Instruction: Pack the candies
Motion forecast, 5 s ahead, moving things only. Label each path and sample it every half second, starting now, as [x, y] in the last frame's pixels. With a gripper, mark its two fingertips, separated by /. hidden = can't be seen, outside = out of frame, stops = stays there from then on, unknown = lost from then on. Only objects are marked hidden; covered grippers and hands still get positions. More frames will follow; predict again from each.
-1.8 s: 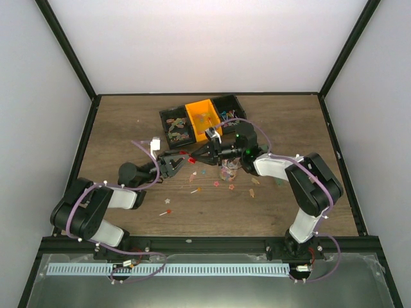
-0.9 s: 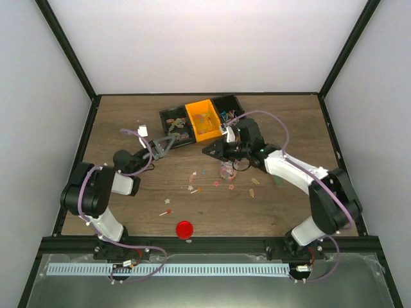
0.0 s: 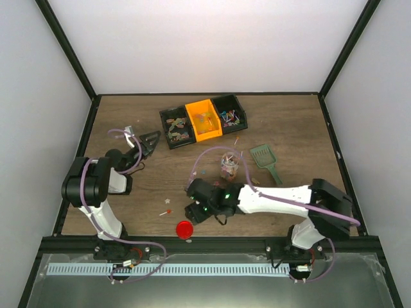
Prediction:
red jar lid: [184, 229] hidden hidden hidden hidden hidden hidden [221, 159] [226, 160] [230, 161] [231, 161]
robot's right gripper: [186, 215]/[201, 206] [175, 234]/[193, 218] [177, 236]/[194, 221] [177, 235]/[192, 221] [179, 234]/[192, 221] [180, 229]/[194, 217] [190, 183]/[206, 175] [212, 158]/[229, 152] [219, 158]/[236, 152] [222, 163]/[238, 157] [223, 161]/[240, 156]

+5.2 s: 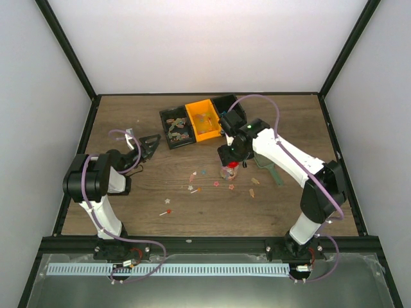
red jar lid: [231, 161] [231, 158] [227, 154] [215, 147] [212, 144] stops
robot's right gripper: [223, 161]/[240, 156] [223, 157]/[239, 151] [222, 157]/[239, 152] [222, 157]/[239, 151] [214, 135]/[232, 131] [208, 143]/[227, 138] [205, 147]/[222, 142] [204, 146]/[221, 142] [203, 147]/[219, 142] [206, 146]/[219, 142] [207, 144]/[220, 140]

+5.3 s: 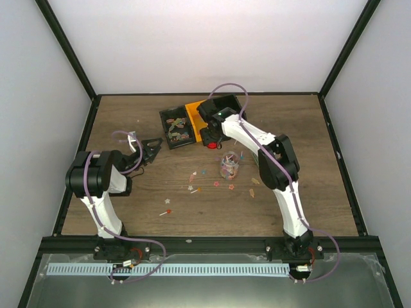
robot's right gripper: [206, 141]/[221, 137] [206, 147]/[221, 143] [206, 146]/[222, 141] [207, 144]/[221, 140] [209, 144]/[222, 140] [210, 141]/[224, 137] [213, 130]/[228, 127] [219, 135]/[235, 132] [225, 142]/[241, 140] [225, 157]/[241, 154] [223, 159]/[238, 156]

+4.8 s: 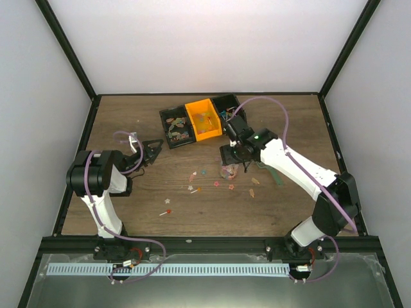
robot's left gripper: [161, 146]/[163, 140] [161, 146]/[163, 140] [162, 147]/[163, 141] [162, 147]/[163, 141] [162, 147]/[163, 141] [162, 147]/[163, 141] [162, 145]/[164, 140] [178, 138]/[188, 144] [186, 160]/[200, 175] [206, 159]/[217, 177] [217, 166]/[225, 185]
robot's right gripper: [223, 158]/[238, 155] [224, 159]/[240, 156] [223, 162]/[239, 159] [222, 165]/[238, 161] [222, 166]/[238, 162] [221, 166]/[239, 161] [223, 158]/[244, 154] [246, 138]/[269, 140] [246, 135]/[266, 137] [246, 139]/[266, 140] [247, 140]/[269, 141]

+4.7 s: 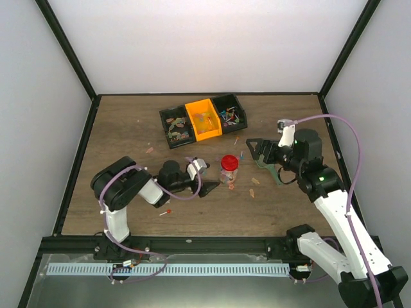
robot's left gripper: [210, 165]/[220, 183] [219, 166]/[227, 185] [223, 165]/[231, 184] [226, 162]/[234, 180] [227, 164]/[233, 179] stops
robot's right gripper: [247, 140]/[268, 141] [247, 142]/[268, 143] [247, 143]/[268, 144] [246, 148]/[266, 150] [241, 152]/[253, 155] [234, 152]/[237, 153] [229, 154]/[231, 156] [227, 159]/[229, 160] [227, 153]/[229, 154] [228, 157]/[230, 158] [234, 144]/[239, 145]

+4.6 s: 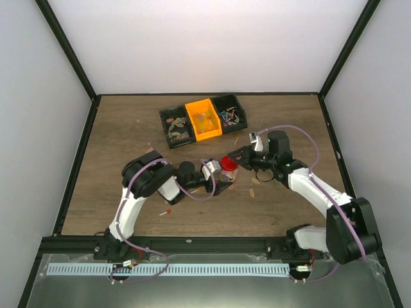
robot's right gripper: [228, 155]/[231, 157] [234, 144]/[241, 145] [234, 149]/[240, 149] [234, 153]/[238, 153] [234, 154]/[237, 154] [236, 156]/[238, 157] [238, 162]/[239, 163] [236, 150]/[239, 150] [234, 152]/[236, 152] [233, 151]/[235, 151] [236, 155]/[236, 155]

